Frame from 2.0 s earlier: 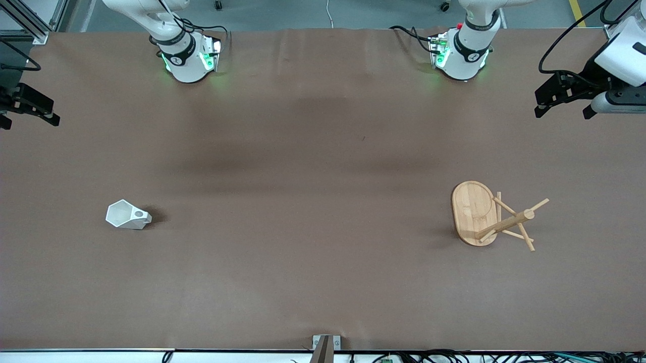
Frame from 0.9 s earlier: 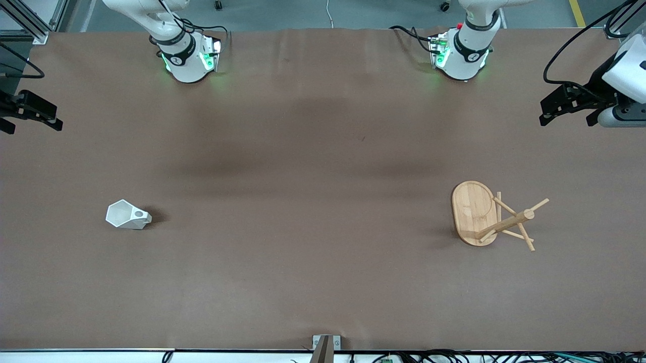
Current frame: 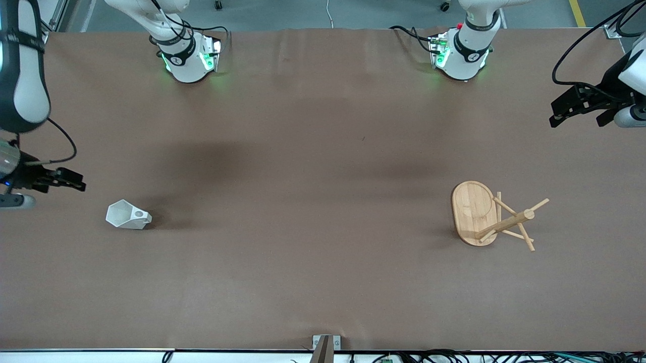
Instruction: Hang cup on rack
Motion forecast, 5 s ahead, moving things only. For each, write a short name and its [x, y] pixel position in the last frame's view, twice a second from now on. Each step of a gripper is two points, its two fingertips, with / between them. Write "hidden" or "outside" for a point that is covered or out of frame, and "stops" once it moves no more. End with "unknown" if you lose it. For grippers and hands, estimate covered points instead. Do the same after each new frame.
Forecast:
white faceted cup: [127, 215] [127, 215] [127, 215] [125, 213] [123, 211] [121, 209] [144, 195] [196, 185] [244, 165] [281, 136] [305, 115]
robot's left gripper: [553, 124]/[596, 123] [549, 125]/[592, 124] [545, 125]/[588, 125] [542, 125]/[586, 125] [537, 124]/[580, 125] [540, 123]/[584, 124] [535, 124]/[579, 125] [458, 109]/[500, 121] [375, 87]/[408, 111] [344, 80]/[366, 111] [329, 82]/[345, 116]
robot's right gripper: [47, 189]/[81, 187] [75, 204]/[105, 202] [89, 210]/[116, 208] [99, 214]/[121, 212] [111, 215]/[118, 214] [105, 210]/[106, 210] [129, 195]/[130, 195] [183, 190]/[184, 189] [238, 172]/[238, 172] [277, 138]/[277, 137] [296, 123]/[296, 122]

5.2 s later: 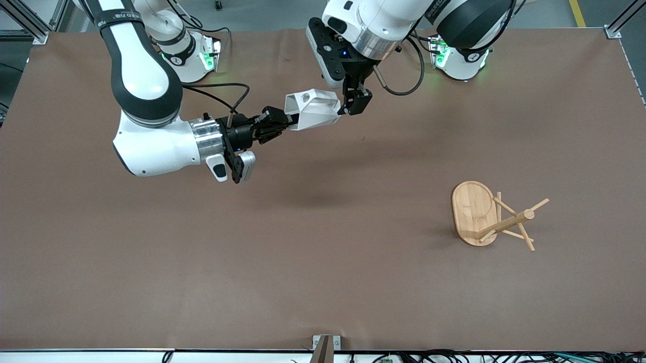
white faceted cup: [312, 109] [315, 107] [317, 105] [317, 103] [322, 111] [331, 125] [377, 164] [410, 179] [442, 192] [463, 197] [475, 199]
robot's left gripper: [326, 79]/[340, 113] [323, 77]/[337, 110] [321, 80]/[335, 114] [323, 84]/[336, 116] [325, 91]/[335, 116] [334, 104]/[351, 126] [375, 143]/[398, 159] [409, 165]/[431, 176] [439, 175]/[462, 184] [457, 178]/[479, 188] [470, 180]/[492, 190]
robot's right gripper: [302, 118]/[302, 117] [305, 115]/[305, 114] [308, 112]/[308, 111] [308, 111]/[309, 110] [309, 110]/[309, 109] [282, 121]/[288, 107] [194, 144]/[213, 125] [101, 144]/[132, 133] [41, 125]/[83, 123] [20, 108]/[63, 108] [22, 110]/[65, 111]

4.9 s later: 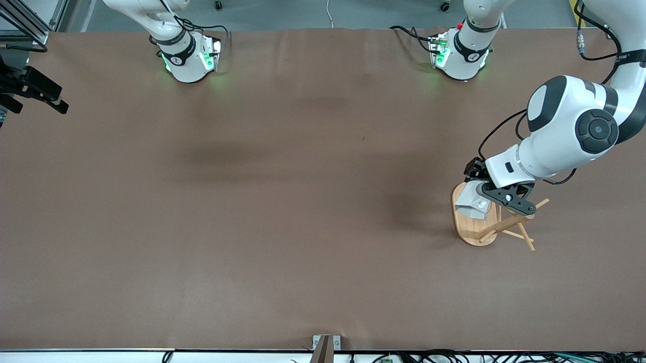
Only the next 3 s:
white faceted cup: [473, 200] [479, 199] [485, 202] [495, 221] [497, 225] [496, 221] [495, 219]
robot's left gripper: [468, 180]/[490, 191] [474, 180]/[496, 191] [480, 183]/[502, 193] [483, 186]/[512, 201] [504, 186]/[537, 200] [526, 174]/[567, 182] [536, 166]/[583, 173]
robot's right gripper: [23, 110]/[65, 110] [22, 120]/[64, 122] [23, 140]/[65, 141] [24, 139]/[65, 141] [13, 139]/[55, 140] stops

